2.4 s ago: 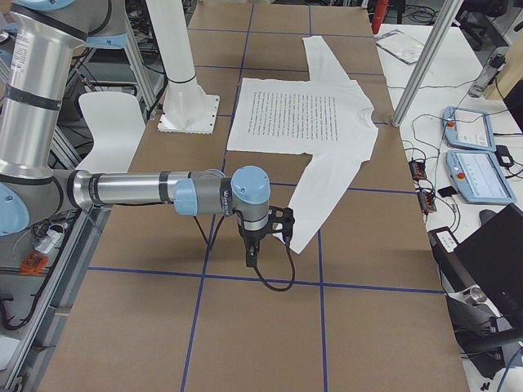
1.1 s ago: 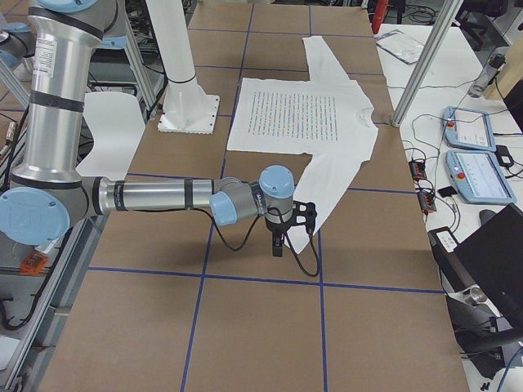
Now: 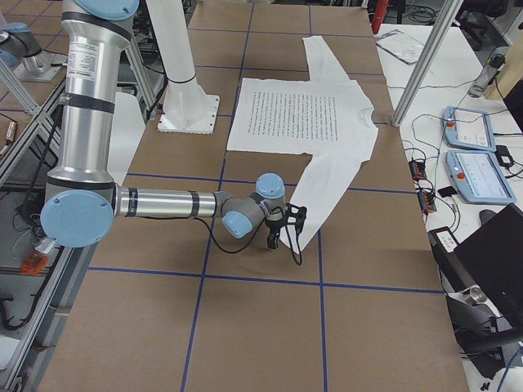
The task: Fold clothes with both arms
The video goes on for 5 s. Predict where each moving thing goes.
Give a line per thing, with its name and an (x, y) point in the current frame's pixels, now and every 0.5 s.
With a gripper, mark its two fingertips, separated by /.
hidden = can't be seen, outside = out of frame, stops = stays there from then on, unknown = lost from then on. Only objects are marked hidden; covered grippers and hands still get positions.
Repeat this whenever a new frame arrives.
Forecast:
white long-sleeved shirt: (309, 127) (309, 127) (309, 127) (309, 127) (310, 127) (310, 124) (310, 121) (310, 118) (309, 115) stops
robot's right gripper: (282, 225)/(276, 246) (285, 225)/(281, 244) (284, 228)/(281, 242) (282, 233)/(282, 237) (289, 225)/(289, 225) (319, 184)/(319, 185) (343, 136)/(343, 136) (342, 103)/(342, 103) (337, 81)/(337, 81) (327, 74)/(327, 74) (315, 73)/(315, 73)

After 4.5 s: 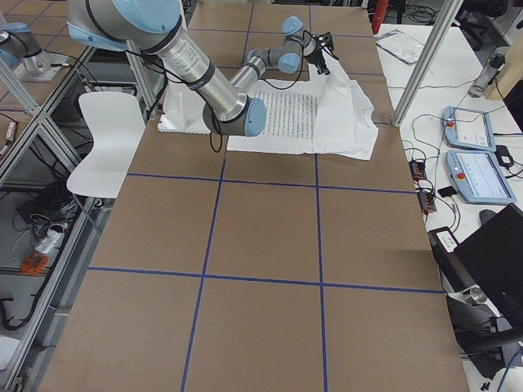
robot's left gripper: outside outside outside outside outside outside outside/(315, 3) (315, 17)/(310, 23) (310, 29)/(306, 36) (307, 35)/(303, 42) (306, 38)/(302, 43)
robot's right gripper: (328, 74)/(328, 74) (316, 73)/(316, 73) (303, 75)/(303, 75) (300, 72)/(300, 80) (317, 76)/(316, 89) (338, 105)/(337, 119) (347, 142)/(349, 159) (346, 186)/(352, 207) (343, 200)/(349, 222) stops

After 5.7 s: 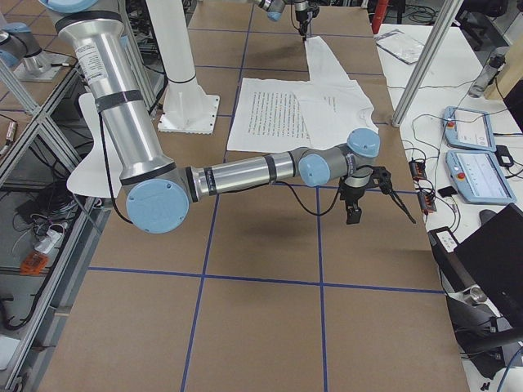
robot's left gripper: (304, 41)/(304, 42) (310, 40)/(310, 40) (326, 41)/(326, 41) (334, 44)/(334, 44) (330, 57)/(330, 57) (323, 74)/(323, 74) (310, 90)/(310, 90) (301, 100)/(301, 100) (291, 109)/(291, 110) (290, 108)/(289, 110) (298, 98)/(295, 102)
robot's right gripper: (343, 200)/(349, 223) (343, 200)/(349, 222) (341, 201)/(347, 224) (340, 201)/(345, 224) (339, 202)/(345, 225) (339, 203)/(345, 226) (339, 202)/(344, 225) (339, 201)/(344, 225) (339, 202)/(344, 225) (341, 199)/(346, 221) (345, 174)/(347, 195)

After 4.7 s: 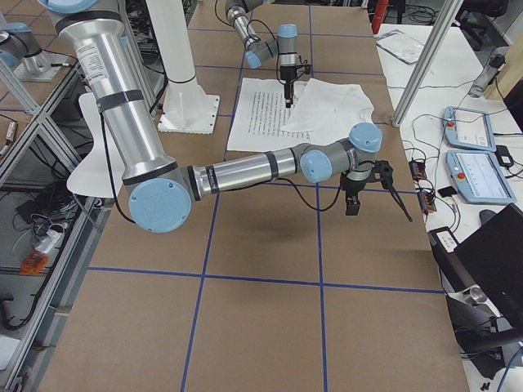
robot's left gripper: (292, 105)/(289, 108) (307, 87)/(303, 92) (323, 65)/(317, 70) (327, 57)/(320, 62) (327, 56)/(320, 62) (327, 56)/(320, 62) (327, 56)/(320, 62) (327, 56)/(320, 62) (327, 56)/(320, 62) (326, 56)/(319, 61) (310, 53)/(303, 57)
robot's right gripper: (345, 190)/(348, 212) (340, 159)/(340, 178) (324, 132)/(322, 148) (315, 120)/(311, 131) (309, 119)/(305, 129) (304, 118)/(302, 127) (300, 121)/(298, 129) (298, 126)/(297, 133) (297, 140)/(298, 146) (291, 146)/(293, 154) (278, 130)/(278, 142)

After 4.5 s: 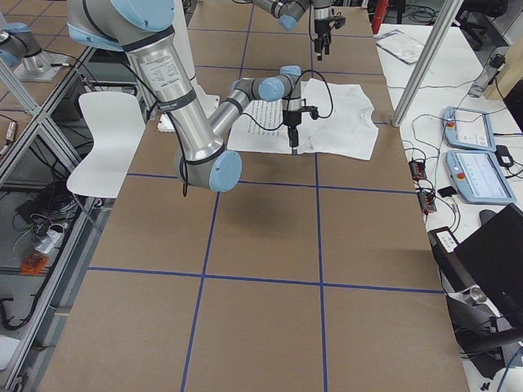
robot's left gripper: (326, 56)/(320, 61) (312, 53)/(306, 58) (286, 56)/(280, 61) (261, 67)/(257, 74) (250, 75)/(248, 82) (250, 77)/(248, 83) (249, 77)/(248, 84) (247, 78)/(246, 84) (246, 79)/(245, 85) (245, 81)/(245, 83) (244, 80)/(244, 80)
robot's right gripper: (291, 147)/(294, 155) (279, 131)/(279, 142) (268, 135)/(265, 151) (255, 137)/(250, 153) (252, 137)/(247, 152) stops

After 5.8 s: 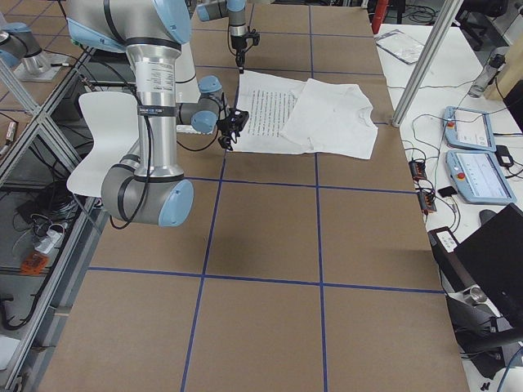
white long-sleeved shirt: (302, 117) (302, 116) (302, 116) (302, 116) (302, 116) (302, 116) (300, 115) (296, 113) (291, 113) stops
robot's left gripper: (242, 74)/(242, 74) (242, 72)/(242, 73) (242, 71)/(241, 71) (241, 70)/(241, 70) (241, 70)/(241, 70) (241, 69)/(241, 69) (241, 69)/(241, 69) (237, 63)/(237, 64) (223, 45)/(222, 45) (241, 51)/(241, 51) (272, 55)/(272, 55)
robot's right gripper: (238, 137)/(231, 150) (233, 140)/(227, 152) (232, 141)/(227, 151) (231, 143)/(227, 152) (231, 145)/(228, 153) (231, 146)/(229, 152) (230, 149)/(230, 150) (225, 139)/(224, 140) (212, 118)/(212, 118) (232, 109)/(232, 110) (268, 111)/(268, 112)

